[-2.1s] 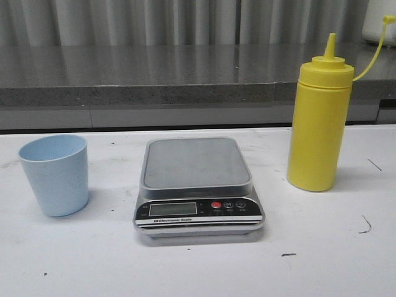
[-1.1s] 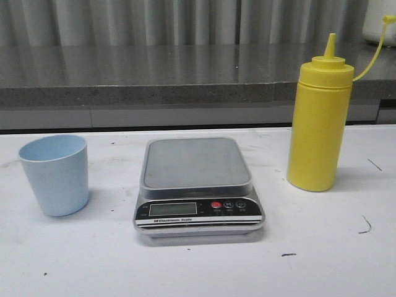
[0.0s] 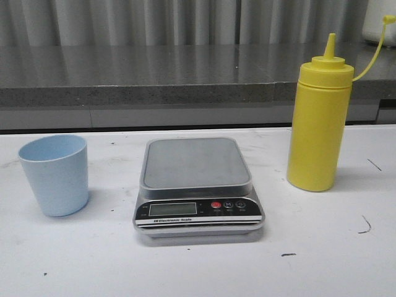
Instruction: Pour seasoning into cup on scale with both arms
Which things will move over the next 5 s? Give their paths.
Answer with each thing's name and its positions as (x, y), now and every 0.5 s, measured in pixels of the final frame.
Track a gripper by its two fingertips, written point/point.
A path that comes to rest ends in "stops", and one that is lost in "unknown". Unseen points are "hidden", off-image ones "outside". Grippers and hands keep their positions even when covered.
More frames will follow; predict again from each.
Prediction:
light blue cup: (56, 174) (56, 174) (56, 174) (56, 174) (55, 171) (54, 168) (77, 160) (142, 144) (194, 131) stops
robot's left gripper: outside outside outside outside/(36, 93) (69, 153)/(104, 168) (78, 182)/(86, 186) (94, 132)/(95, 132) (192, 107)/(194, 107) (219, 131)/(220, 132) (212, 110)/(240, 122) (209, 35)/(228, 39)

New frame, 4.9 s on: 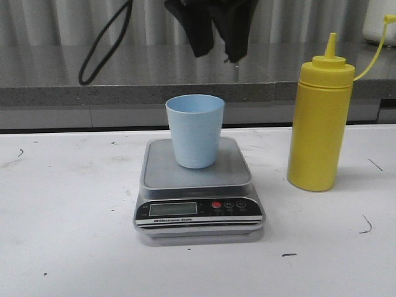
robot's left gripper: (212, 46)/(236, 51) (135, 48)/(135, 48) (15, 35)/(15, 35) outside outside stops
robot's right gripper: outside outside outside outside outside outside outside (370, 153)/outside (320, 162)/(368, 161) (304, 135)/(348, 137) (284, 140)/(324, 142)

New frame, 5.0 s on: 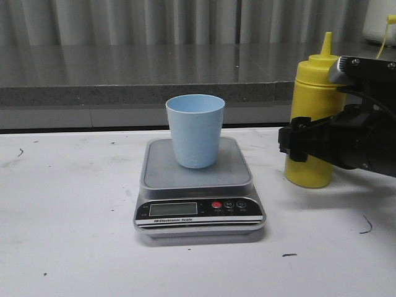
yellow squeeze bottle: (316, 119) (317, 116) (304, 93) (285, 71) (280, 57) (284, 43) (288, 29) (298, 41) (313, 70) (332, 98) (329, 108)
robot's right gripper: (284, 140)/(324, 142) (286, 140)/(320, 142) (280, 111)/(313, 98) (279, 102)/(290, 68) (276, 61)/(277, 23) (275, 28)/outside (273, 35)/(291, 1) (257, 80)/(289, 73) (283, 91)/(320, 91) (293, 129)/(330, 130) (287, 144)/(326, 142)

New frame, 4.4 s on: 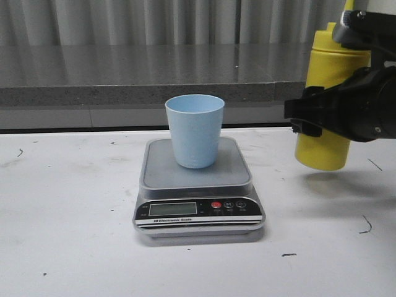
yellow squeeze bottle: (332, 95) (330, 106) (327, 116) (325, 124) stops
robot's right gripper: (294, 117)/(332, 119) (288, 144)/(324, 143) (303, 172)/(352, 166) (355, 231)/(357, 231) outside outside outside stops

